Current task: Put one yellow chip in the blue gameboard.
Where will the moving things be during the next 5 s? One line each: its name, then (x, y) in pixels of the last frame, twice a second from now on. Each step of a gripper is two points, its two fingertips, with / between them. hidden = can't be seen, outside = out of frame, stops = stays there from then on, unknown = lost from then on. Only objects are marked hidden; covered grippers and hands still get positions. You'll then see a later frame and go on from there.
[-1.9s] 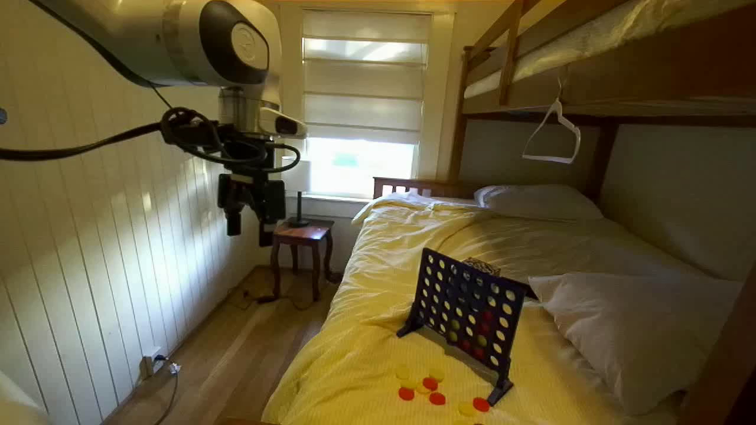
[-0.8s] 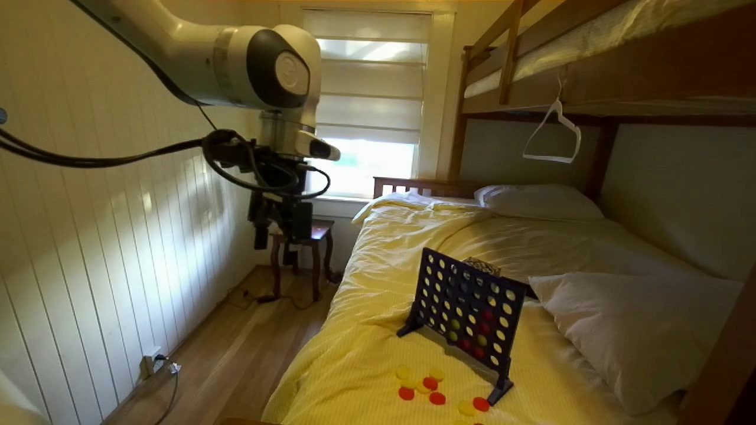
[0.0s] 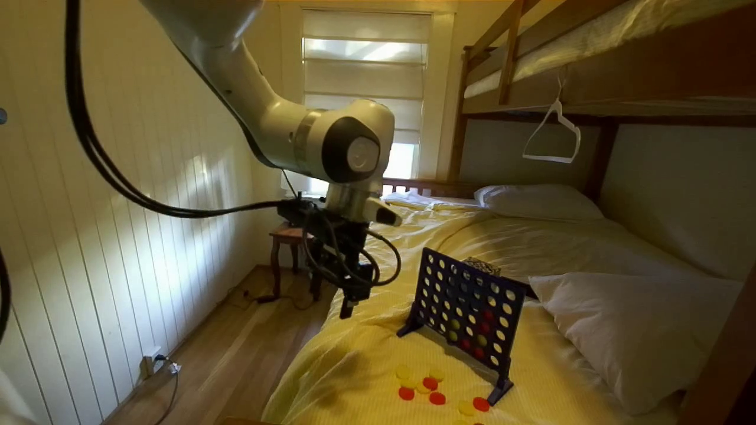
gripper: (346, 317)/(317, 294) (383, 354)/(354, 324) (409, 382)/(379, 343) (414, 381)/(383, 343) (455, 388)/(412, 355) (480, 416)/(429, 385) (489, 411)/(438, 385) (486, 412)/(438, 390) (489, 414)/(442, 392) stops

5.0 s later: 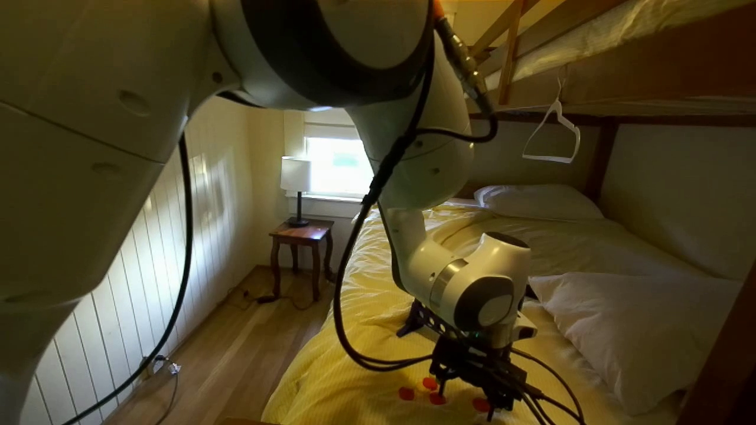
gripper: (488, 417)/(444, 396) (480, 416)/(450, 401) (479, 416)/(454, 403) stops

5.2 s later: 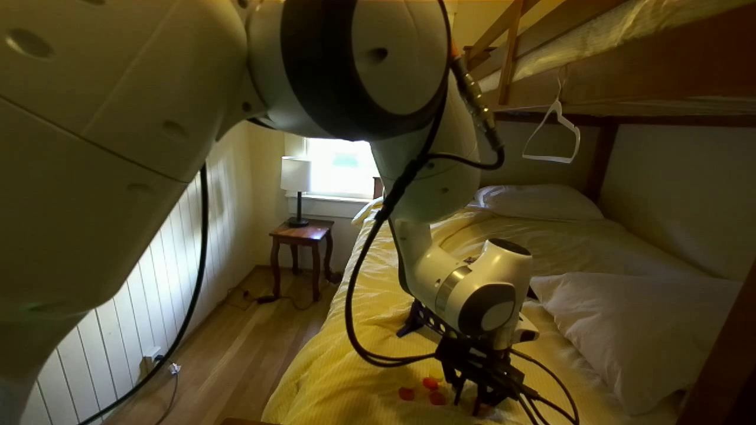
yellow chip: (467, 408) (465, 402) (459, 378) hidden (452, 260) (464, 260) (476, 267) (479, 269) (478, 268) stops
gripper: (475, 412)/(459, 403) (475, 405)/(459, 397) (469, 384)/(454, 375) (466, 334)/(452, 325) (461, 271)/(448, 264) (475, 254)/(462, 248) (492, 274)/(479, 265) (490, 271)/(477, 263) (500, 263)/(487, 255) stops

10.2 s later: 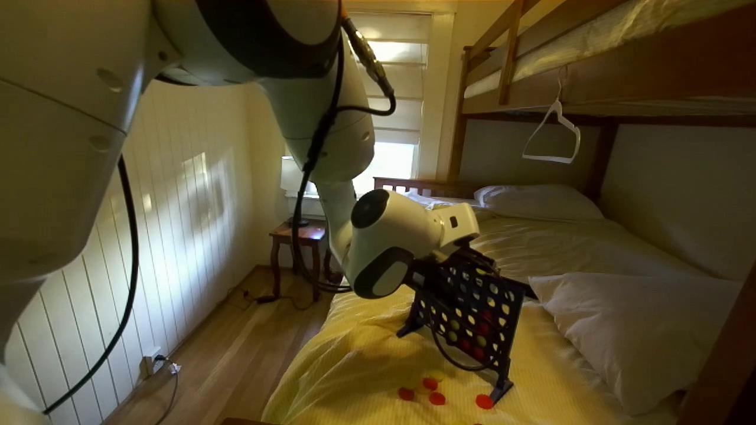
gripper: (490, 267)/(478, 262) (490, 268)/(478, 263) (491, 268)/(478, 264) (491, 268)/(478, 264) (495, 271)/(473, 263) (499, 273)/(466, 260) (502, 264)/(469, 249) (510, 263)/(476, 246) (526, 289)/(487, 270) (524, 319)/(483, 299) (516, 337)/(474, 316)

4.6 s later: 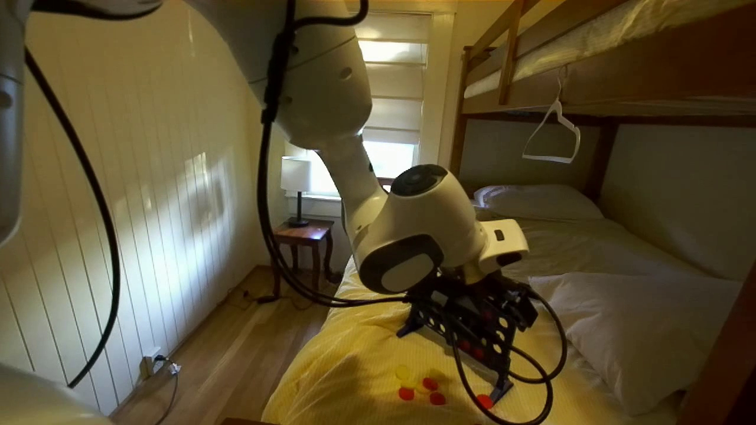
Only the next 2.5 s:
gripper: (522, 323)/(481, 303) (515, 339)/(473, 318) (505, 337)/(463, 319) (492, 327)/(451, 311) (477, 319)/(437, 304) (466, 313)/(427, 298)

